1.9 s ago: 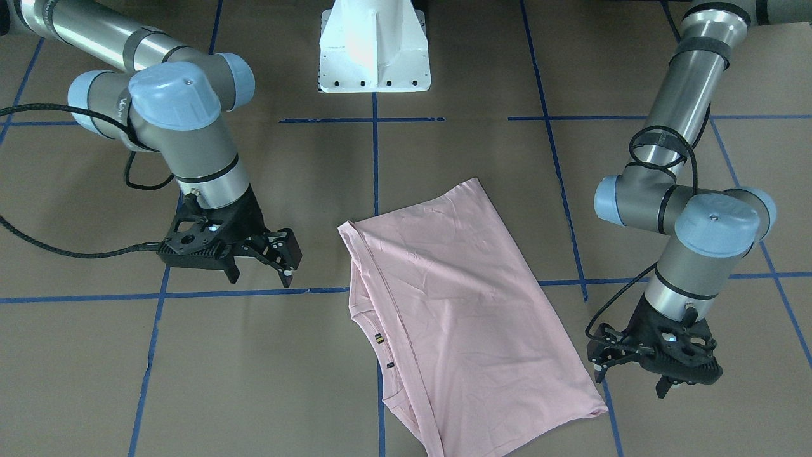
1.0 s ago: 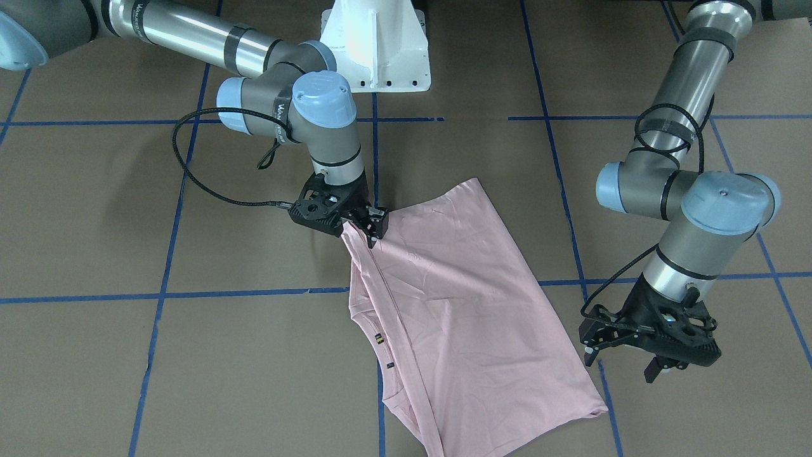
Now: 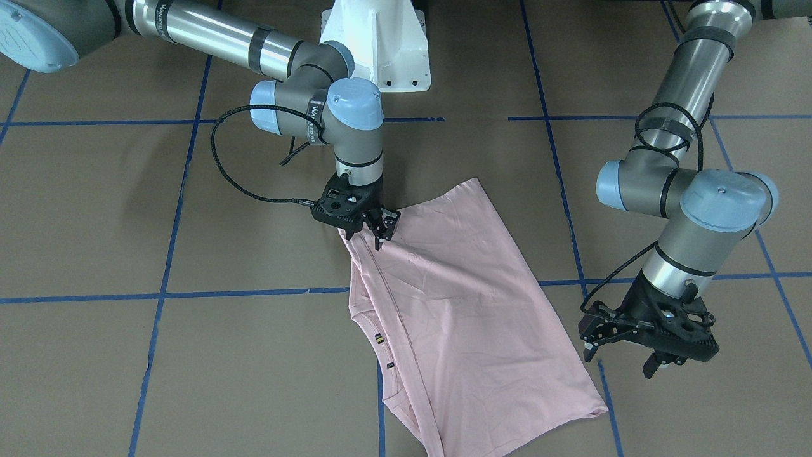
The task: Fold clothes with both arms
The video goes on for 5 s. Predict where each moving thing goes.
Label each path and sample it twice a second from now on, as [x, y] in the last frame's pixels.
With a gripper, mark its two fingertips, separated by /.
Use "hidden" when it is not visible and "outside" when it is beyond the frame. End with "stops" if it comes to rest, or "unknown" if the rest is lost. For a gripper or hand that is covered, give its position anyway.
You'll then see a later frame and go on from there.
pink shirt: [464, 328] [464, 328] [464, 328] [456, 317] [424, 279] [394, 243] [393, 240] stops
robot's left gripper: [643, 374]/[588, 359] [645, 373]/[590, 358] [645, 373]/[590, 358] [645, 372]/[591, 357] [646, 371]/[591, 356] [646, 371]/[591, 356] [644, 368]/[589, 353] [601, 306]/[551, 293] [509, 175]/[468, 165] [471, 127]/[436, 124] [463, 127]/[436, 126]
robot's right gripper: [380, 248]/[353, 239] [377, 248]/[352, 240] [372, 244]/[369, 243] [366, 240]/[364, 239] [334, 184]/[332, 183] [340, 140]/[338, 139] [344, 131]/[334, 129] [344, 122]/[303, 120] stops

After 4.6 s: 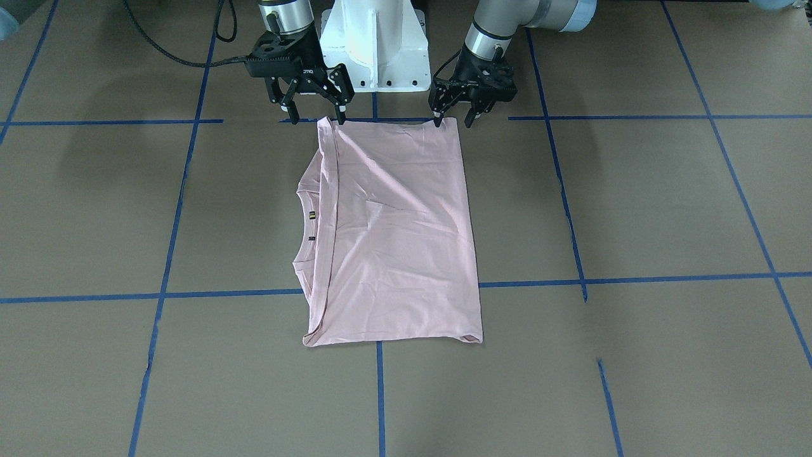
robot's left gripper: [466, 127]/[436, 126] [462, 125]/[435, 125] [458, 125]/[435, 124] [458, 126]/[436, 126] [448, 126]/[439, 125] stops
robot's right gripper: [342, 124]/[299, 124] [342, 124]/[299, 124] [342, 125]/[299, 124] [342, 125]/[299, 124] [342, 125]/[299, 125] [345, 133]/[308, 128] [346, 139]/[319, 130] stops

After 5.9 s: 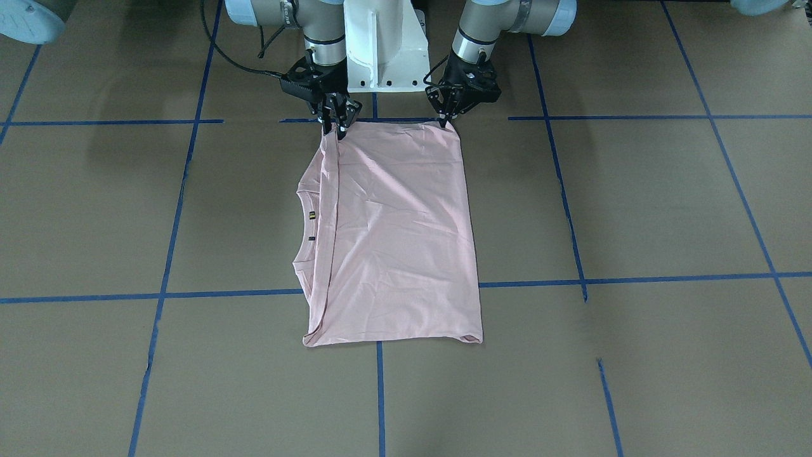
pink shirt: [392, 236] [385, 212] [378, 189] [375, 181] [376, 186] [377, 193] [377, 204] [378, 216] stops
robot's left gripper: [443, 127]/[442, 127] [437, 125]/[436, 125] [431, 91]/[430, 91] [442, 31]/[441, 31] [429, 89]/[428, 88] [437, 175]/[436, 175] [438, 227]/[437, 227] [467, 257]/[442, 255] [521, 266]/[470, 256] [664, 265]/[601, 246] outside
robot's right gripper: [338, 137]/[335, 136] [338, 137]/[337, 137] [327, 100]/[326, 100] [310, 58]/[309, 58] [318, 90]/[317, 90] [322, 157]/[321, 157] [325, 203]/[324, 203] [317, 259]/[296, 251] [279, 284]/[229, 271] [125, 280]/[54, 278] outside

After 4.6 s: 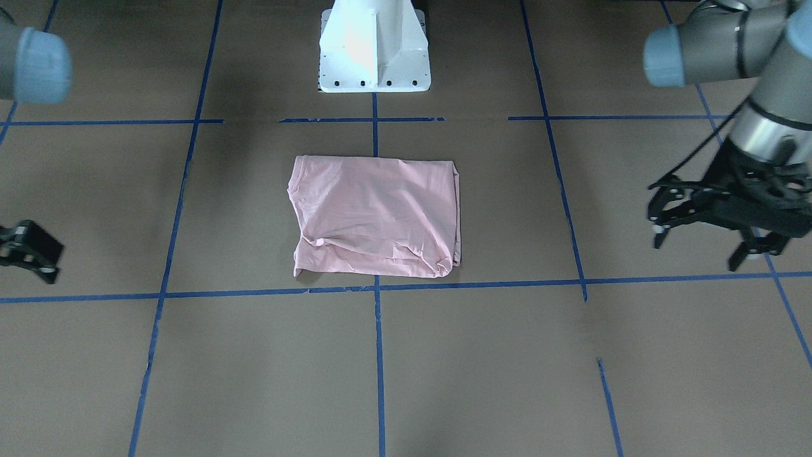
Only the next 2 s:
robot's left gripper: [729, 266]/[660, 246] outside outside outside outside
robot's right gripper: [51, 279]/outside outside outside outside outside

